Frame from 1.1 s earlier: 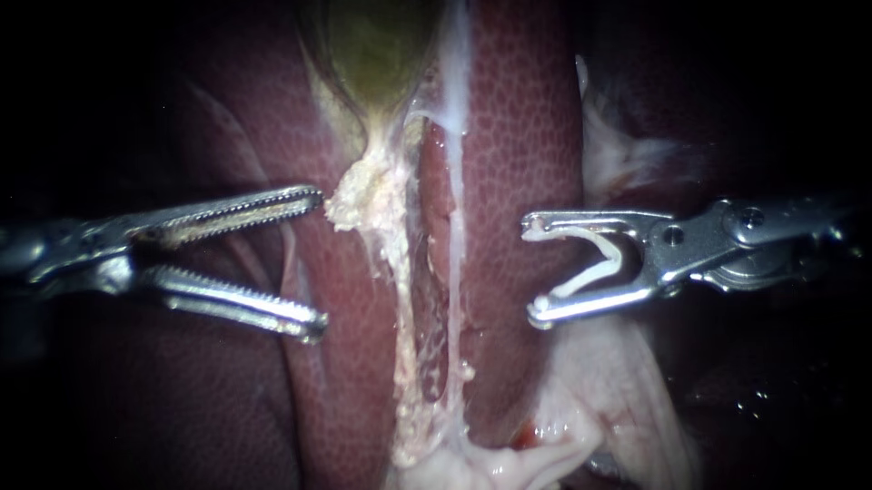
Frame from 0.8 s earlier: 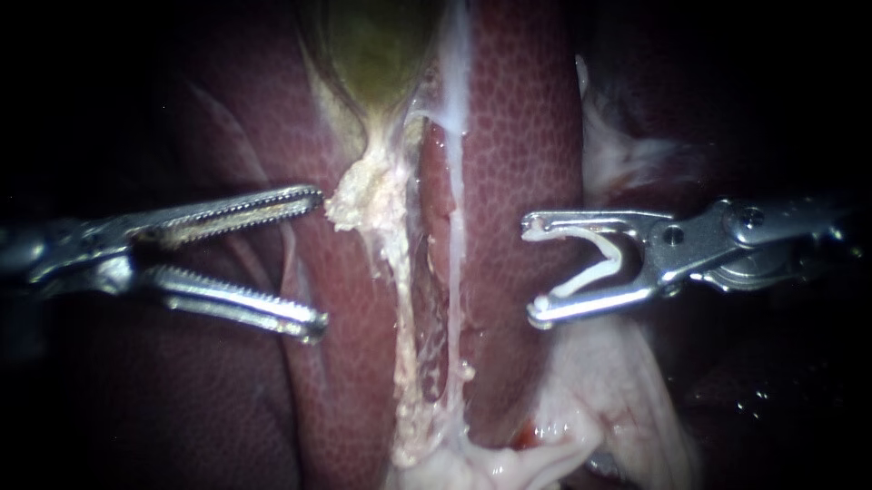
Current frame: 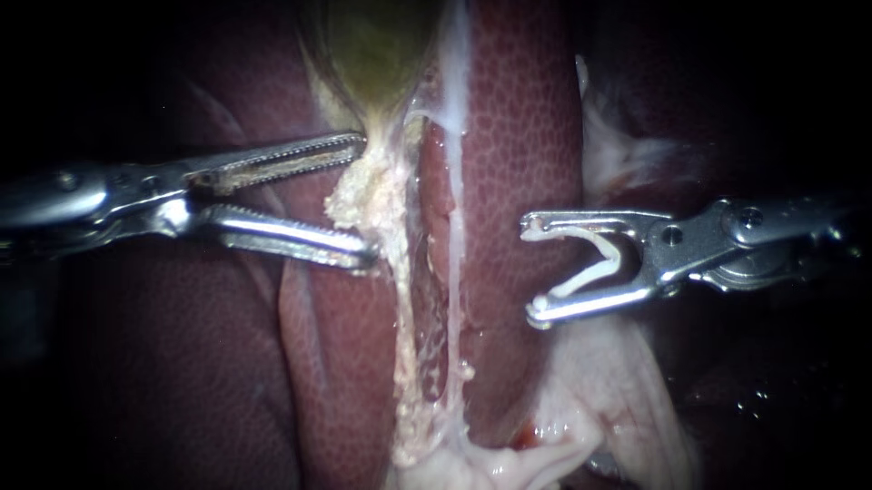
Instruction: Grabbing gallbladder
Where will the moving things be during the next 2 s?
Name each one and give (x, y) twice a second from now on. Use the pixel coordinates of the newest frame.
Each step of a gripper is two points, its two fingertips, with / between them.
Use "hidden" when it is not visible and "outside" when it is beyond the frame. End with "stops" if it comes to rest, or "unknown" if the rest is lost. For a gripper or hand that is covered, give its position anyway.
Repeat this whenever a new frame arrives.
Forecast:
green gallbladder with pale neck: (376, 93) (381, 93) (377, 90) (368, 87) (360, 84)
left gripper: (365, 143)/(375, 259) (388, 203)/(388, 212) (364, 191)/(364, 200) (327, 166)/(327, 176) (297, 146)/(297, 157)

